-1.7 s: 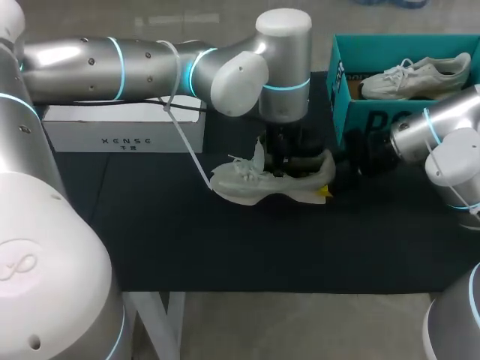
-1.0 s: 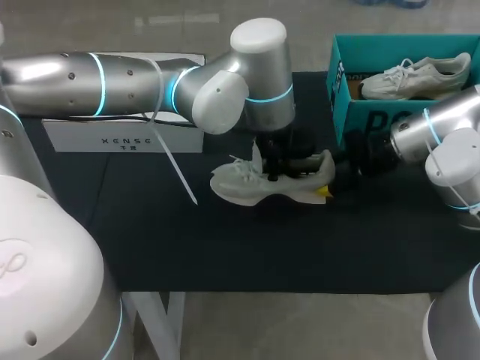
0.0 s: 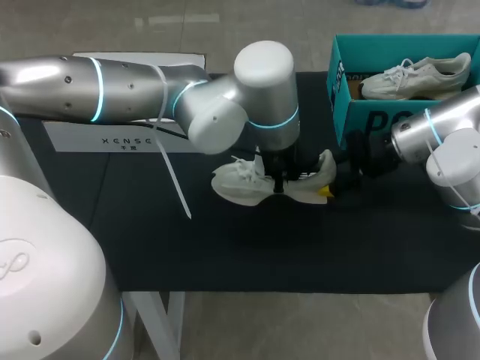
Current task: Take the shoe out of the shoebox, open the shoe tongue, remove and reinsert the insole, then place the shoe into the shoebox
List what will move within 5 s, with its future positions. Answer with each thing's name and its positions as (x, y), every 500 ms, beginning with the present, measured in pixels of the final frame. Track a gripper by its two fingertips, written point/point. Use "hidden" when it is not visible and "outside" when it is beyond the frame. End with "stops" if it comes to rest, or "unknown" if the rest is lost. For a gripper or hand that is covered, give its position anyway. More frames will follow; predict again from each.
left gripper: (281, 187)/(281, 177) (281, 181)/(281, 171) (278, 171)/(278, 161) (274, 162)/(274, 154) (283, 169)/(282, 160) (292, 179)/(290, 168) (295, 181)/(293, 169) (296, 179)/(294, 167) (292, 175)/(291, 163) (288, 171)/(288, 159) (294, 171)/(294, 157)

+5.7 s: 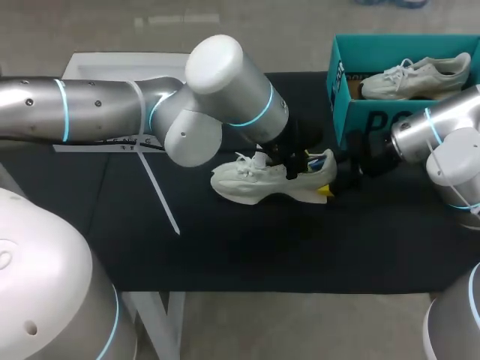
white sneaker: (273, 178) (273, 178) (273, 178) (273, 178) (273, 178) (273, 177) (275, 173) (277, 169) (276, 171) (273, 175) (272, 175)
blue insole: (276, 175) (276, 175) (276, 174) (276, 172) (276, 171) (274, 164) (275, 155) (281, 149) (289, 151) (298, 145) (302, 124)
left gripper: (305, 173)/(307, 155) (307, 173)/(307, 159) (305, 171)/(305, 161) (299, 166)/(299, 161) (296, 162)/(296, 158) (294, 154)/(294, 150) (296, 144)/(296, 140) (303, 140)/(302, 135) (316, 141)/(315, 136) (325, 132)/(324, 128) (321, 107)/(320, 104)

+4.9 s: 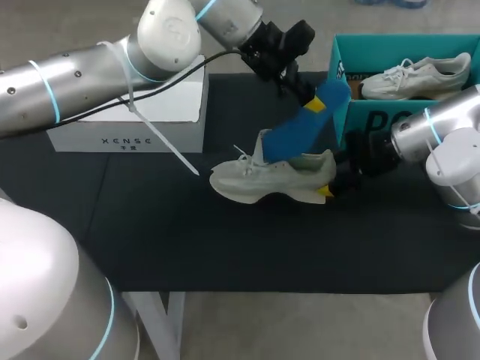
blue insole: (302, 126) (303, 115) (286, 114) (284, 127) (287, 142) (298, 143) (305, 127) (306, 116) (306, 106) stops
left gripper: (321, 110)/(320, 106) (322, 97)/(321, 94) (313, 85)/(312, 83) (310, 100)/(310, 98) (311, 109)/(311, 107) (317, 104)/(316, 103) (313, 80)/(312, 82) (313, 69)/(312, 71) (313, 58)/(313, 60) stops
right gripper: (317, 191)/(317, 164) (317, 191)/(317, 164) (317, 191)/(317, 164) (317, 191)/(317, 164) (317, 191)/(317, 164) (317, 191)/(317, 164) (317, 191)/(317, 163) (321, 189)/(319, 161) (324, 186)/(321, 159) (327, 170)/(321, 147) (330, 151)/(320, 133)

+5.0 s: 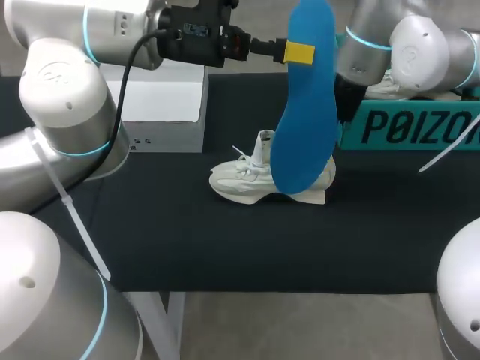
white sneaker: (272, 175) (272, 175) (272, 175) (272, 175) (272, 175) (272, 175) (273, 174) (274, 173) (267, 164) (274, 169) (283, 164)
right gripper: (330, 151)/(320, 133) (323, 146)/(316, 129) (324, 149)/(316, 133) (313, 143)/(307, 128) (308, 146)/(302, 132) (306, 161)/(301, 149) (304, 161)/(301, 154) (303, 158)/(301, 153) (298, 159)/(298, 155) (301, 166)/(301, 164) (303, 160)/(306, 158)

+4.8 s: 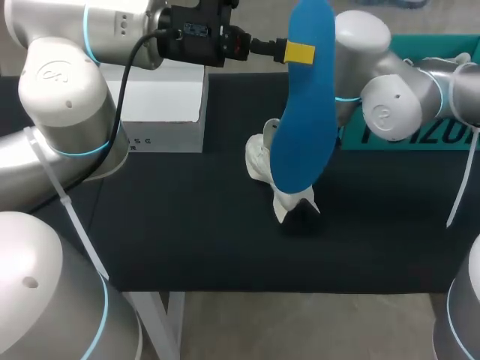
white sneaker: (281, 168) (286, 157) (282, 161) (282, 164) (282, 167) stops
right gripper: (301, 164)/(305, 163) (305, 153)/(308, 151) (299, 158)/(303, 157) (298, 160)/(305, 157) (296, 161)/(307, 156) (296, 158)/(309, 151) (303, 139)/(308, 128) (309, 119)/(308, 104) (332, 116)/(329, 97) (340, 111)/(338, 94) (350, 101)/(347, 80)

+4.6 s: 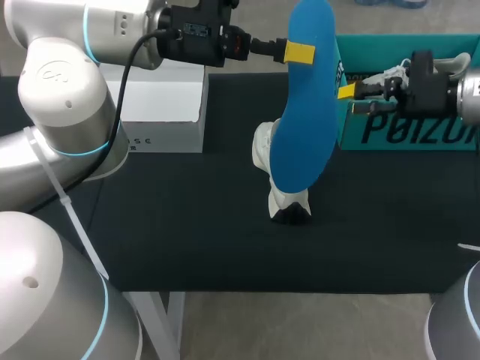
blue insole: (306, 102) (306, 102) (306, 102) (306, 102) (306, 102) (306, 102) (309, 99) (321, 82) (321, 65) (323, 60) (324, 65)
left gripper: (313, 55)/(313, 57) (313, 55)/(313, 57) (313, 55)/(313, 57) (313, 55)/(313, 57) (313, 55)/(313, 57) (313, 55)/(313, 57) (316, 54)/(315, 56) (328, 50)/(326, 49) (323, 48)/(322, 44) (320, 55)/(318, 46) (320, 69)/(321, 61)
right gripper: (341, 110)/(338, 94) (352, 99)/(349, 77) (364, 89)/(360, 61) (369, 78)/(365, 44) (350, 71)/(352, 31) (343, 77)/(347, 36) (338, 70)/(342, 29) stops

